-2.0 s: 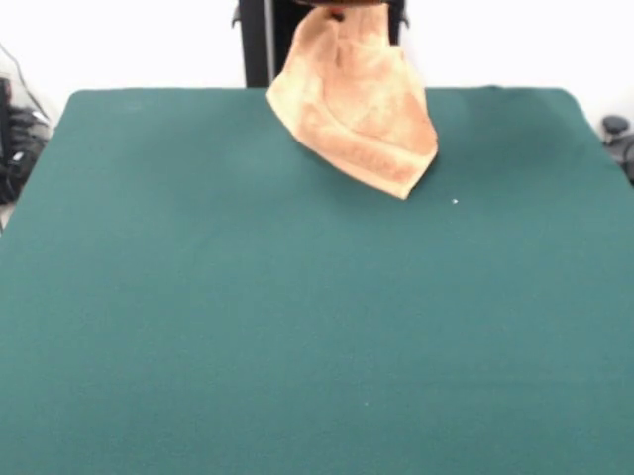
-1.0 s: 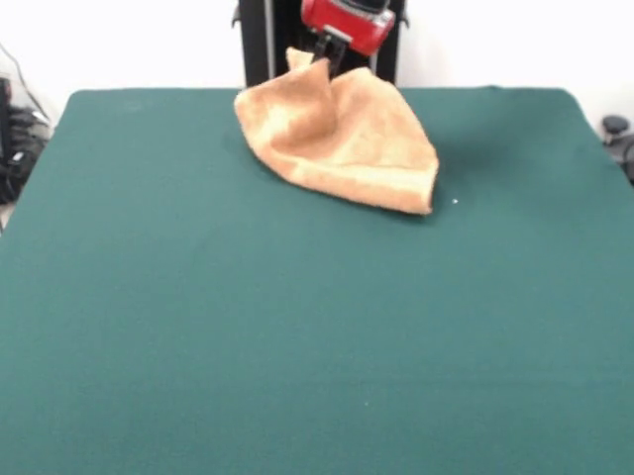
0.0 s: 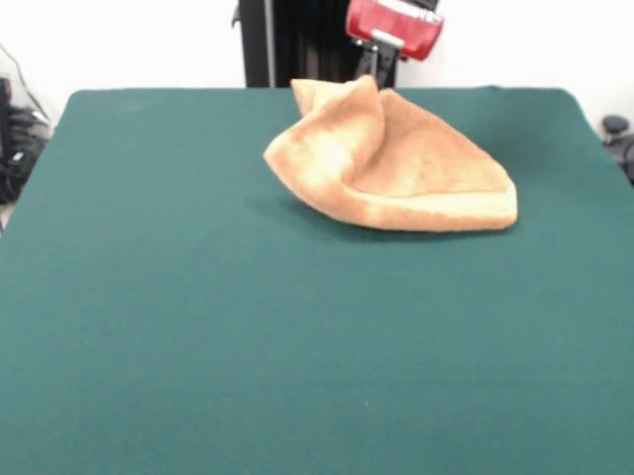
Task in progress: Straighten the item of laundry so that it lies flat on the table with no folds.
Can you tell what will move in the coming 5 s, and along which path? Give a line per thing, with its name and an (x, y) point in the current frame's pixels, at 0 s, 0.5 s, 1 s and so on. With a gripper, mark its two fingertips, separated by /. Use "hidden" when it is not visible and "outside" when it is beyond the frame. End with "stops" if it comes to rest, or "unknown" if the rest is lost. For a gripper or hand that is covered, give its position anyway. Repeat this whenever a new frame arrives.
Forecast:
orange towel: (388, 161) (418, 180) (412, 185) (403, 177) (389, 167) (389, 170) (384, 178) (383, 188) (383, 195) (372, 191) (366, 191)
gripper: (363, 111)/(363, 111) (389, 131)/(389, 131) (366, 140)/(366, 140) (341, 124)/(341, 124) (324, 113)/(324, 113) (332, 118)/(332, 118) (313, 132)/(313, 132) (319, 159)/(319, 159) (308, 173)/(308, 173) (281, 167)/(281, 167) (280, 172)/(280, 172)

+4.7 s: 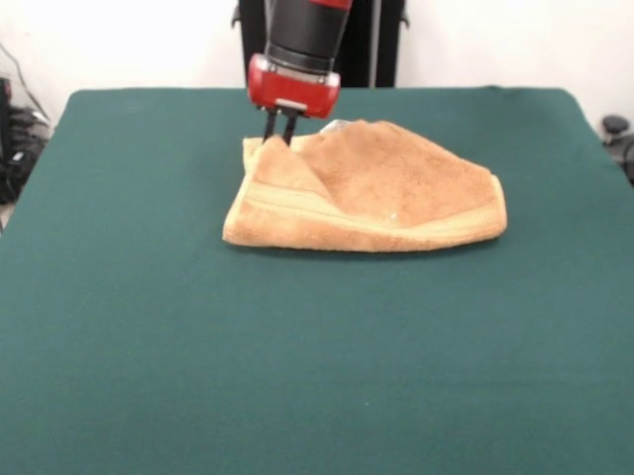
orange towel: (366, 190) (366, 191) (368, 195) (373, 202) (372, 201) (372, 197) (378, 193) (387, 192) (394, 193) stops
gripper: (277, 171)/(277, 171) (282, 174)/(282, 174) (295, 194)/(295, 194) (315, 207)/(315, 207) (301, 202)/(301, 202) (301, 191)/(301, 191) (321, 177)/(321, 177) (333, 176)/(333, 176) (351, 175)/(351, 175) stops

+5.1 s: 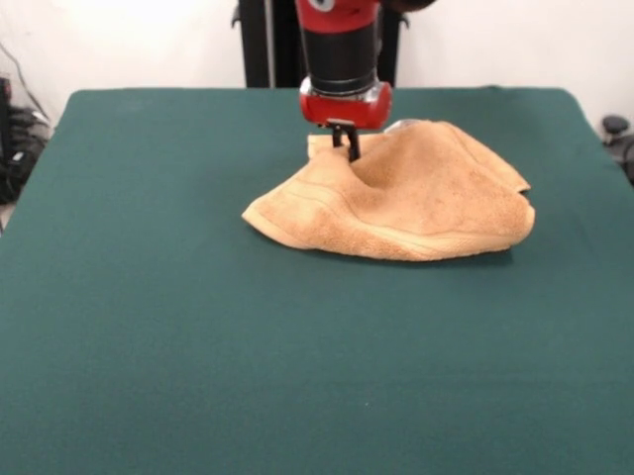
gripper: (351, 178)/(351, 178) (349, 178)/(349, 178) (349, 178)/(349, 178) (349, 179)/(349, 179) (347, 179)/(347, 179) (355, 182)/(336, 178) (361, 184)/(333, 178) (382, 160)/(352, 156) (434, 106)/(402, 109) (468, 94)/(435, 99) (478, 143)/(444, 145)

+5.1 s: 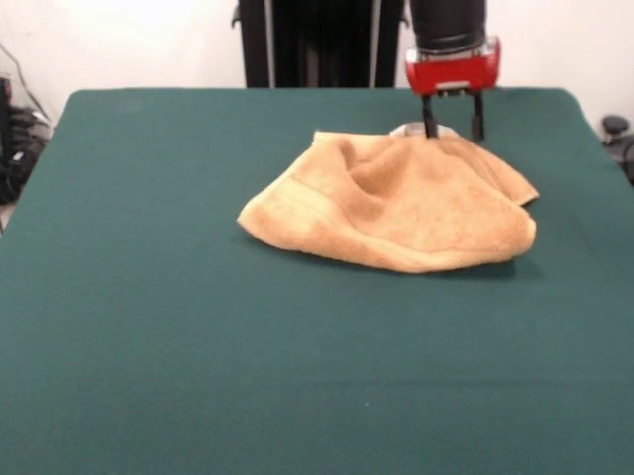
orange towel: (398, 201) (398, 224) (398, 225) (393, 221) (386, 217) (397, 217) (409, 206) (410, 191) (411, 177) (416, 161) (412, 160)
gripper: (478, 149)/(444, 150) (486, 183)/(450, 180) (484, 184)/(449, 181) (456, 199)/(422, 196) (452, 202)/(420, 201) (470, 184)/(440, 186) (478, 163)/(450, 166) (477, 149)/(450, 151) (471, 133)/(447, 132) (464, 115)/(440, 113) (458, 123)/(430, 120)

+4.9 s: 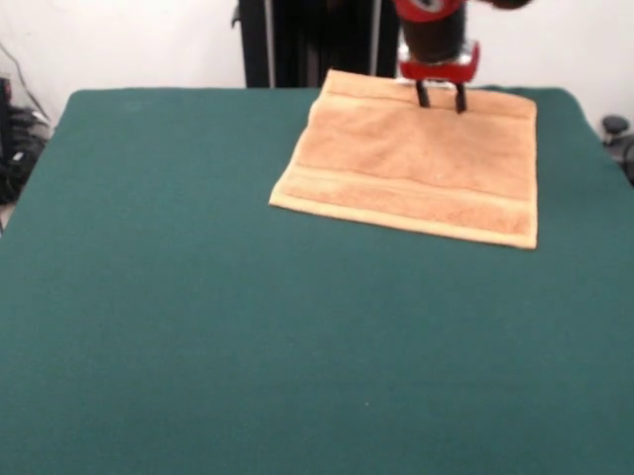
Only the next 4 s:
orange towel: (414, 157) (405, 168) (386, 184) (374, 183) (388, 177) (394, 172) (396, 165) stops
gripper: (461, 120)/(434, 117) (421, 162)/(391, 153) (386, 183)/(356, 172) (373, 177)/(347, 171) (394, 162)/(369, 156) (413, 137)/(389, 133) (417, 125)/(393, 121) (416, 125)/(393, 121) (406, 128)/(384, 123)

